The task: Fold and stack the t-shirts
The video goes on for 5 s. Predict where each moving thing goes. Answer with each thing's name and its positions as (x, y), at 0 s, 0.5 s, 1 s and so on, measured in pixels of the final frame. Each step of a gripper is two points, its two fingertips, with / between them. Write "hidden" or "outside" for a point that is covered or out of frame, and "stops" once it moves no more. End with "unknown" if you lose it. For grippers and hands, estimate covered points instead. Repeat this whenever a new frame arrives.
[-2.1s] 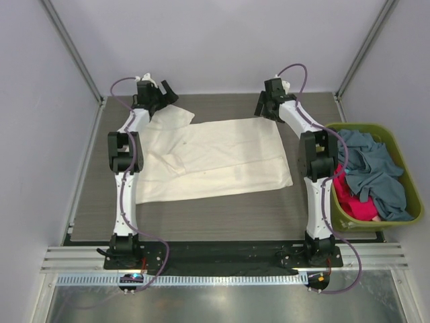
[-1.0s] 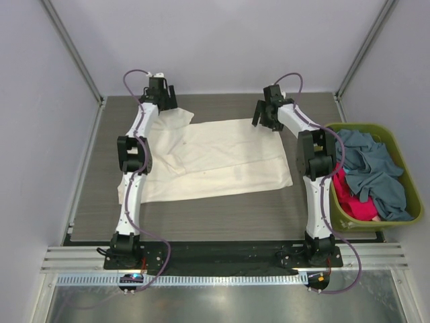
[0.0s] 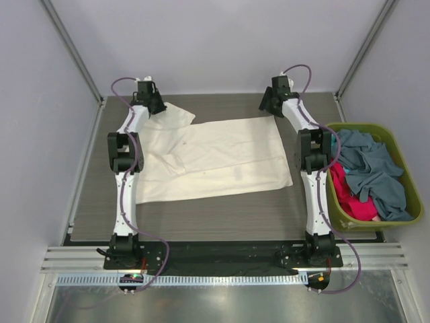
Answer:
cream t-shirt: (203, 158) (203, 158) (203, 158) (202, 158) (203, 159) (203, 159) (203, 160) (204, 167) (205, 169) (206, 168) (203, 170)
robot's left gripper: (166, 108)/(166, 108) (166, 108)/(166, 108) (164, 111)/(164, 111) (158, 102)/(158, 101) (163, 118)/(164, 118) (162, 113)/(163, 113) (155, 116)/(155, 116) (146, 138)/(147, 138) (134, 166)/(144, 159) (140, 179)/(149, 170) (156, 160)/(164, 153)
robot's right gripper: (262, 110)/(275, 115) (269, 116)/(270, 116) (270, 119)/(270, 119) (266, 110)/(284, 116) (263, 113)/(279, 118) (271, 116)/(271, 116) (277, 122)/(277, 122) (279, 136)/(279, 136) (277, 139)/(293, 146) (253, 139)/(269, 143) (242, 159)/(257, 163)

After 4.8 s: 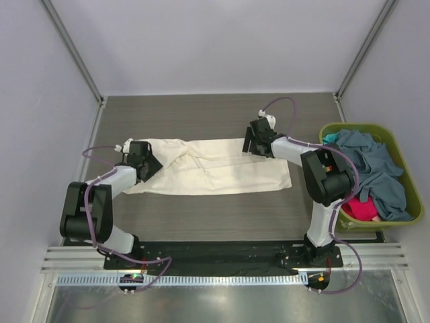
cream t-shirt: (206, 167) (195, 177) (188, 183) (188, 183) (198, 174) (207, 165) (208, 164) (208, 164) (208, 164) (208, 161) (208, 146)
robot's left gripper: (152, 174)/(160, 167) (182, 119)/(194, 113) (161, 101)/(183, 92) (154, 186)/(173, 175) (173, 191)/(189, 181) (181, 183)/(197, 173) (167, 200)/(185, 192) (169, 220)/(185, 213) (173, 224)/(180, 219) (175, 222)/(176, 222) (182, 170)/(182, 170)
robot's right gripper: (246, 150)/(262, 153) (191, 214)/(209, 210) (210, 159)/(231, 159) (197, 145)/(214, 145) (203, 129)/(219, 131) (208, 120)/(225, 121) (220, 136)/(240, 137) (228, 223)/(245, 222) (232, 230)/(239, 230) (241, 226)/(241, 226) (241, 171)/(241, 171)

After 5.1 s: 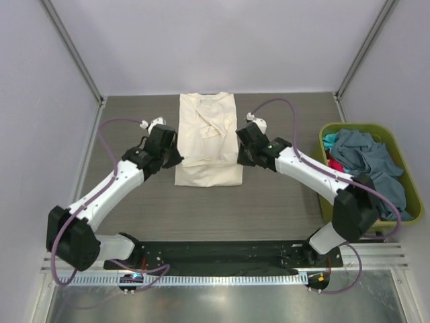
cream t-shirt: (208, 141) (208, 138) (208, 136) (208, 136) (208, 136) (208, 136) (213, 156) (210, 162) (208, 158) (209, 153) (209, 153)
robot's left gripper: (179, 158)/(180, 158) (177, 141)/(178, 141) (174, 126)/(186, 119) (166, 170)/(179, 161) (171, 181)/(182, 172) (181, 174)/(181, 174) (191, 185)/(191, 185) (178, 176)/(178, 176) (173, 144)/(173, 144) (177, 130)/(180, 128) (161, 137)/(180, 126)
robot's right gripper: (241, 159)/(241, 159) (237, 144)/(237, 144) (229, 122)/(246, 124) (236, 172)/(252, 176) (233, 174)/(240, 176) (235, 175)/(236, 175) (252, 188)/(252, 188) (249, 172)/(249, 172) (243, 141)/(243, 141) (237, 129)/(241, 130) (241, 143)/(259, 148)

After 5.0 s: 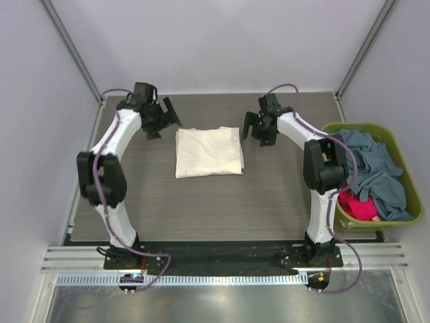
cream t-shirt: (209, 153) (209, 153) (172, 138) (150, 131) (146, 131) (146, 131) (140, 127) (133, 123) (130, 122) stops
robot's left gripper: (162, 136)/(181, 124) (140, 173)/(163, 165) (133, 176)/(156, 169) (130, 176)/(154, 168) (135, 147)/(157, 136) (134, 141)/(151, 131) (123, 128)/(139, 117) (111, 122)/(120, 106) (119, 123)/(130, 105) (124, 154)/(135, 136) (137, 132)/(146, 114)
robot's right gripper: (241, 140)/(259, 145) (229, 159)/(240, 161) (201, 147)/(203, 147) (156, 122)/(166, 131) (212, 119)/(224, 129) (223, 154)/(236, 162) (226, 157)/(240, 164) (226, 163)/(240, 169) (227, 164)/(242, 170) (231, 161)/(245, 166) (234, 166)/(250, 171)

